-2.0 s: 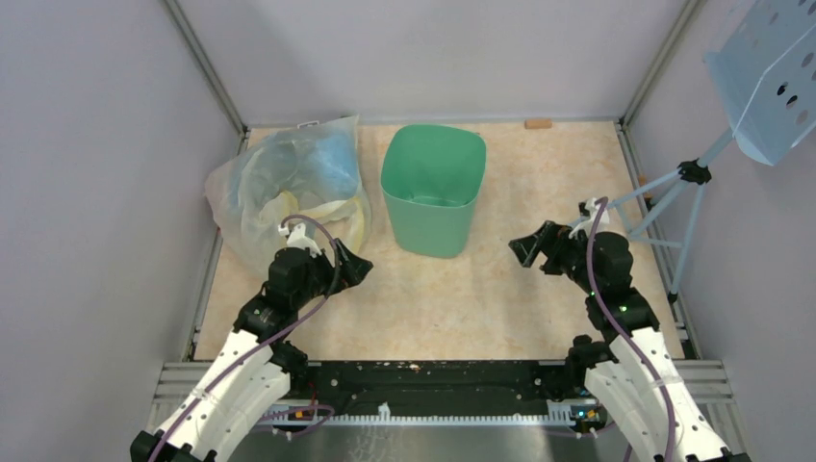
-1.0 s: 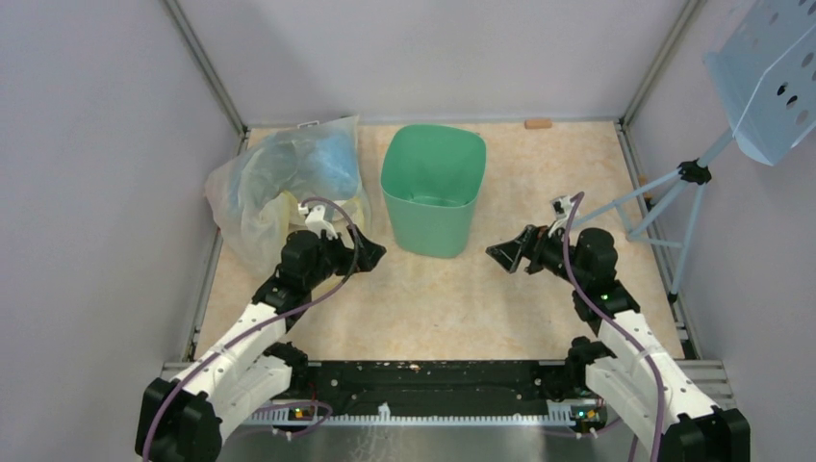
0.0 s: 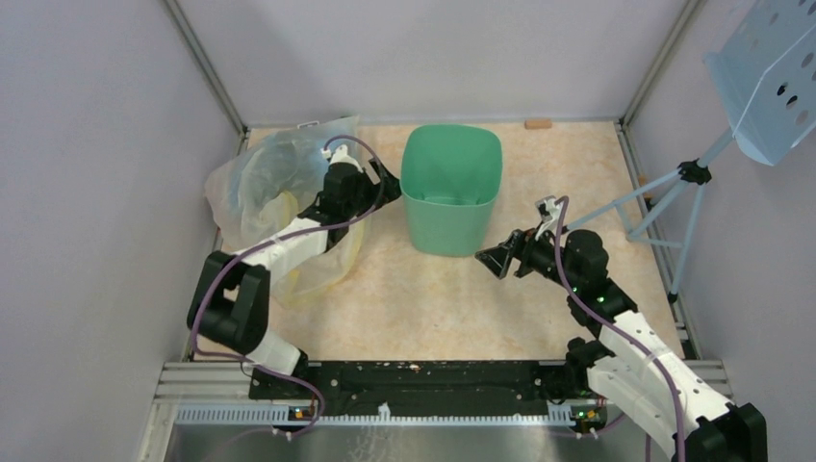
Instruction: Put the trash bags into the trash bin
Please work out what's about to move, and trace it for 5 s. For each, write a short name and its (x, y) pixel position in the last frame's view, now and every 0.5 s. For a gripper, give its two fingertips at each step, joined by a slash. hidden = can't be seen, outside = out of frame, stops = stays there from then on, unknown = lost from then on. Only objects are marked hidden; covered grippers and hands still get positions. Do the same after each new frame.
green trash bin: (451, 189) (476, 191) (492, 193) stops
clear bag with yellow rim: (292, 205) (293, 205) (294, 205) (294, 205) (294, 205) (296, 205) (303, 203) (308, 204) (314, 205) (320, 205) (328, 206)
darker blue trash bag: (296, 168) (296, 168) (296, 168) (296, 168) (296, 168) (296, 168) (303, 161) (307, 160) (311, 159) stops
robot's left gripper: (380, 198)/(405, 184) (388, 200)/(419, 192) (305, 214)/(328, 201) (269, 223)/(288, 207) (266, 227)/(290, 212) (277, 213)/(312, 209) (291, 192)/(326, 201) (281, 179)/(318, 192) (285, 193)/(311, 201) (296, 183)/(296, 183) (314, 177)/(314, 177)
robot's right gripper: (477, 252)/(498, 244) (474, 257)/(495, 248) (412, 271)/(429, 258) (346, 231)/(365, 221) (355, 212)/(371, 207) (372, 211)/(372, 211) (391, 185)/(391, 185) (395, 191)/(395, 191) (396, 188)/(396, 188) (408, 182)/(410, 181) (392, 196)/(412, 182)

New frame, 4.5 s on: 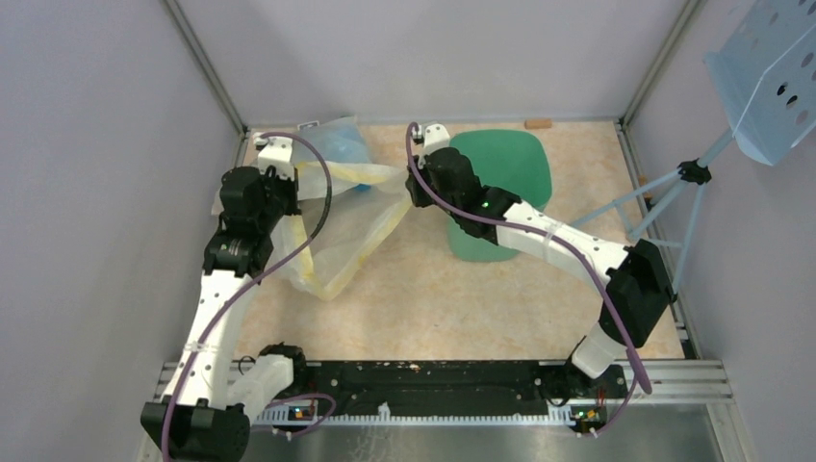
clear bag with yellow rim: (320, 205) (329, 207) (337, 208) (342, 211) (344, 222) (346, 232) (346, 236) (345, 237) (343, 237) (355, 175) (368, 137)
blue trash bag: (344, 160) (346, 161) (347, 163) (348, 166) (346, 175) (345, 183) (349, 189) (361, 194) (373, 199) (421, 219) (422, 254)
darker blue trash bag: (315, 158) (317, 159) (320, 160) (321, 164) (322, 174) (322, 185) (323, 189) hidden hidden (388, 147) (390, 137)
robot's left gripper: (297, 182)/(297, 182) (315, 177)/(315, 177) (320, 176)/(320, 176) (328, 179)/(328, 179) (330, 188)/(330, 188) (328, 199)/(328, 199) (320, 201)/(320, 201) (330, 210)/(330, 210) (344, 220)/(344, 220) (358, 129)/(358, 129) (349, 58)/(349, 58)
robot's right gripper: (408, 182)/(412, 181) (388, 200)/(406, 186) (362, 222)/(362, 222) (357, 235)/(357, 235) (359, 212)/(373, 205) (356, 214)/(366, 209) (366, 228)/(366, 228) (352, 216)/(352, 216) (370, 165)/(370, 164) (431, 169)/(431, 169) (420, 222)/(420, 222)

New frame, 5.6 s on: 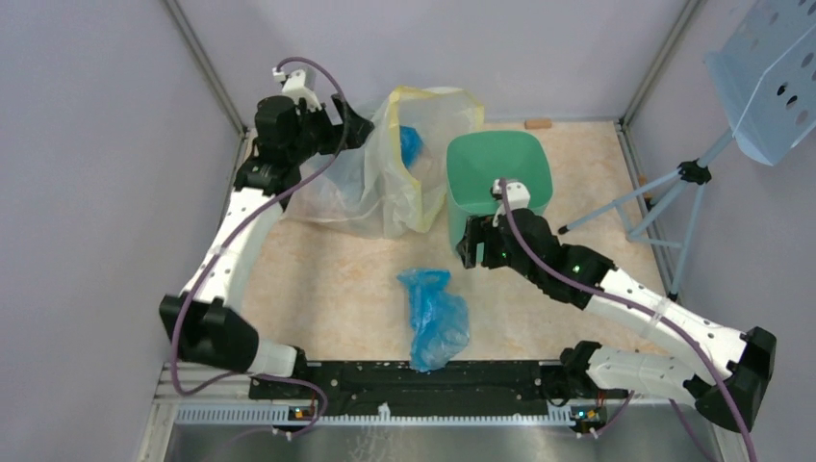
green trash bin: (497, 193) (494, 181) (486, 167) stops
blue trash bag: (435, 319) (442, 323) (449, 324) (459, 321) (454, 315) (434, 295) (424, 286) (427, 292) (428, 292) (425, 284) (422, 273)
robot's left gripper: (339, 130)/(370, 124) (371, 241)/(400, 239) (399, 291)/(424, 292) (427, 312)/(442, 314) (426, 297)/(426, 297) (388, 278)/(388, 278) (384, 287)/(386, 286) (389, 271)/(420, 278) (387, 282)/(416, 291) (369, 268)/(372, 268) (387, 259)/(387, 259)
robot's right gripper: (458, 246)/(488, 240) (469, 224)/(499, 224) (461, 249)/(484, 244) (478, 308)/(495, 305) (490, 310)/(491, 310) (507, 288)/(507, 288) (477, 285)/(499, 283) (462, 286)/(479, 283) (470, 284)/(470, 284) (493, 276)/(493, 276) (475, 278)/(494, 272)

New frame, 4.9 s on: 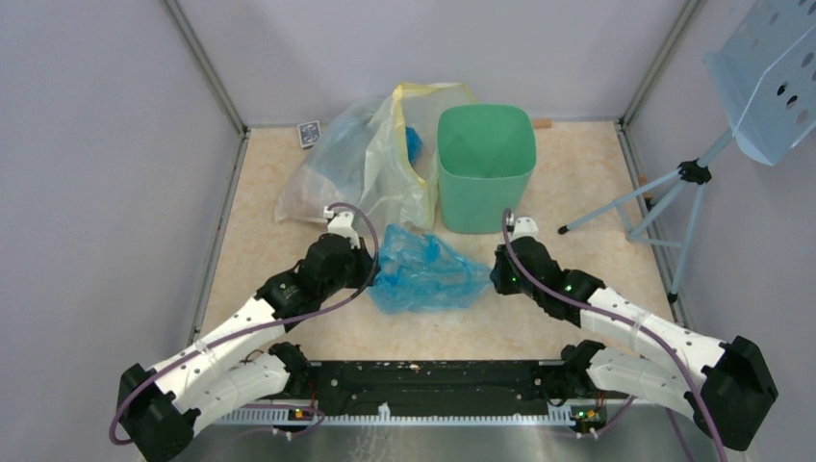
blue trash bag: (423, 273) (416, 275) (408, 277) (432, 270) (440, 268) (440, 277) (439, 276) (439, 274) (430, 268) (423, 254) (421, 253)
robot's left gripper: (379, 266)/(379, 266) (386, 250)/(386, 250) (384, 253)/(384, 253) (363, 259)/(363, 259) (367, 229)/(395, 232) (401, 256)/(430, 279) (422, 232)/(448, 263) (424, 241)/(424, 241) (417, 223)/(417, 223) (388, 220)/(388, 220) (394, 226)/(394, 226)
robot's right gripper: (491, 275)/(494, 274) (453, 275)/(472, 266) (436, 280)/(444, 275) (501, 241)/(501, 241) (495, 225)/(496, 225) (483, 245)/(484, 245) (481, 241)/(481, 241) (484, 236)/(489, 235) (461, 245)/(492, 238) (496, 228)/(530, 228) (461, 247)/(493, 239)

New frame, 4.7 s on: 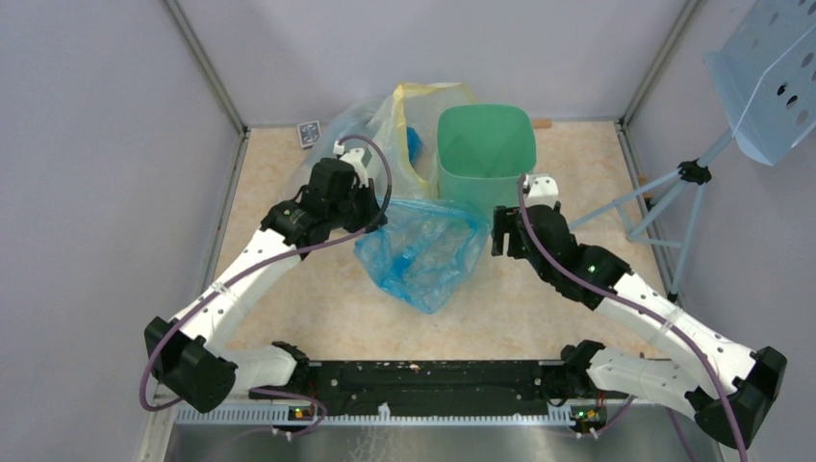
blue trash bag: (422, 251) (421, 255) (420, 258) (422, 260) (426, 271) (427, 272) (427, 272) (426, 266) (426, 258) stops
robot's left gripper: (386, 220)/(386, 220) (396, 231)/(396, 231) (398, 232)/(398, 232) (382, 229)/(382, 229) (388, 232)/(388, 232) (393, 236)/(393, 236) (397, 239)/(397, 239) (400, 236)/(400, 236) (395, 232)/(395, 232) (397, 230)/(397, 230) (388, 240)/(388, 240)
robot's right gripper: (494, 231)/(526, 227) (454, 255)/(485, 249) (460, 255)/(483, 259) (490, 275)/(512, 279) (469, 272)/(490, 264) (414, 272)/(414, 271) (413, 279)/(413, 279) (421, 263)/(421, 263) (430, 270)/(431, 270) (432, 260)/(432, 260) (466, 239)/(466, 239)

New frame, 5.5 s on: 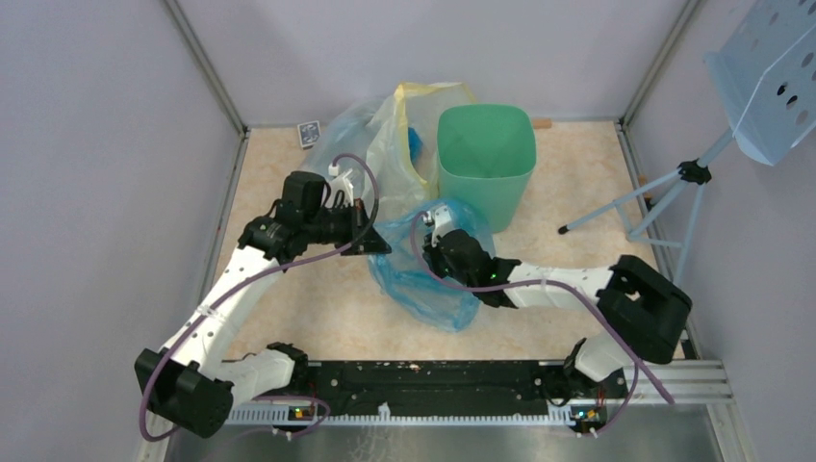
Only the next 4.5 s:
blue trash bag: (432, 264) (430, 255) (428, 252) (428, 241) (424, 241) (422, 243) (427, 236) (432, 239) (436, 250) (437, 271)
robot's left gripper: (390, 249)/(390, 249) (402, 241)/(402, 241) (400, 218)/(400, 218) (383, 203)/(383, 203) (367, 211)/(367, 211) (367, 204)/(367, 204) (365, 191)/(365, 191) (376, 182)/(376, 182) (375, 184)/(375, 184) (360, 220)/(360, 220)
robot's right gripper: (424, 254)/(424, 254) (415, 258)/(415, 258) (415, 257)/(415, 257) (448, 249)/(448, 249) (430, 243)/(436, 240) (412, 242)/(427, 231) (422, 270)/(441, 258) (414, 273)/(430, 255) (458, 207)/(488, 192) (504, 250)/(535, 249)

